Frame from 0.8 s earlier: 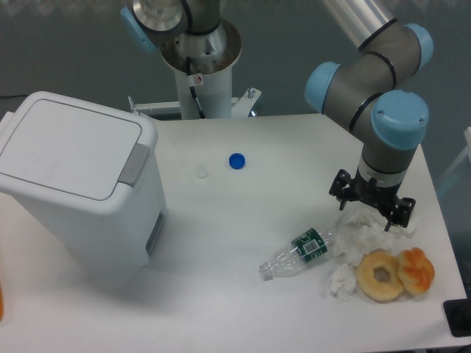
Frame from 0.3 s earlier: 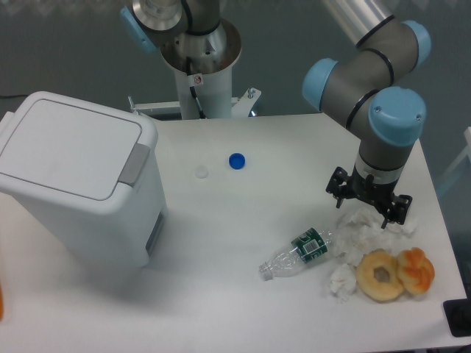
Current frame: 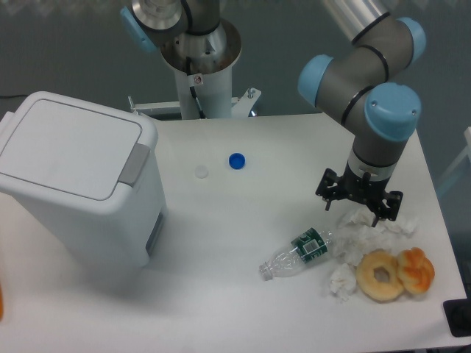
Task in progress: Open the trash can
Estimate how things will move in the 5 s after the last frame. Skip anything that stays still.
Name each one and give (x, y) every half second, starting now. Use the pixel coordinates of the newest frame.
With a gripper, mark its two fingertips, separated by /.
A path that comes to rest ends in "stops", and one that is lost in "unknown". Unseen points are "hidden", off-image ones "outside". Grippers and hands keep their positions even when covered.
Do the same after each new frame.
white trash can lid: (68, 149) (68, 149) (68, 149) (68, 149) (68, 149) (64, 145) (46, 131) (28, 116) (15, 104) stops
gripper: (375, 223)/(333, 206) (359, 217)/(311, 209) (282, 217)/(263, 214) (209, 197)/(203, 196) (154, 172)/(148, 171) (140, 169)/(135, 167) (136, 168)/(130, 166) (139, 169)/(133, 168) (199, 165)/(145, 152) (288, 173)/(237, 162) (361, 214)/(319, 192)

